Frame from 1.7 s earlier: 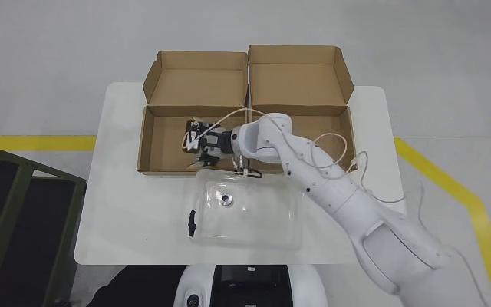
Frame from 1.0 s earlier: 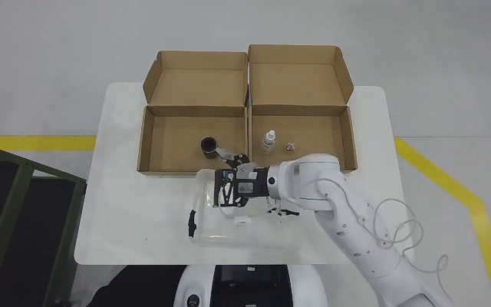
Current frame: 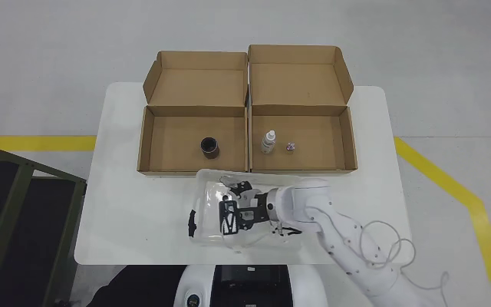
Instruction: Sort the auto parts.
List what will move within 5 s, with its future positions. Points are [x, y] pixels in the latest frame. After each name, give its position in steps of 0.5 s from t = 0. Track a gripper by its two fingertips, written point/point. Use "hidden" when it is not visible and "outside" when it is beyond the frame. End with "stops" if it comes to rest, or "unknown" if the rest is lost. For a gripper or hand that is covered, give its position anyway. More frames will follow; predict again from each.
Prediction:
silver metal cylinder: [226, 200] hidden hidden hidden hidden [218, 202] [216, 190] [228, 161] [251, 140] [261, 134] [252, 139]
robot's right gripper: [226, 231]/[223, 179] [226, 229]/[224, 179] [224, 220]/[223, 184] [223, 211]/[222, 188] [220, 207]/[220, 193] [215, 212]/[215, 196] [208, 202]/[208, 183] [219, 168]/[224, 146] [244, 151]/[251, 126] [256, 137]/[263, 112] [234, 157]/[239, 134]

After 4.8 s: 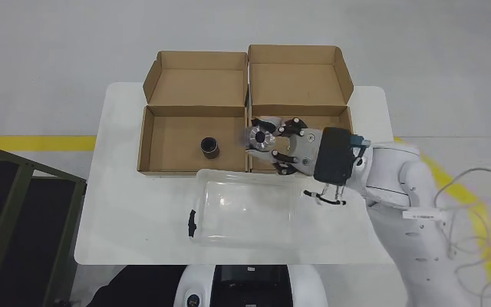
silver metal cylinder: [257, 138] [245, 141] [232, 143] [222, 145] [222, 146] hidden hidden hidden hidden hidden [225, 148]
robot's right gripper: [245, 147]/[252, 123] [222, 161]/[226, 141] [216, 154]/[220, 137] [215, 151]/[219, 137] [216, 153]/[220, 139] [220, 150]/[224, 138] [221, 151]/[225, 139] [222, 153]/[226, 140] [221, 154]/[226, 138] [219, 153]/[224, 135] [219, 149]/[227, 125]

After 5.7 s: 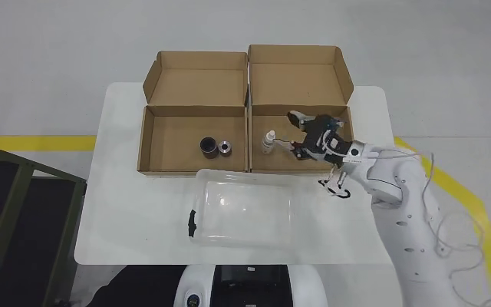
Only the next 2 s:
robot's right gripper: [273, 143]/[288, 114] [308, 160]/[340, 118] [338, 170]/[374, 135] [366, 179]/[410, 147] [371, 179]/[417, 149]

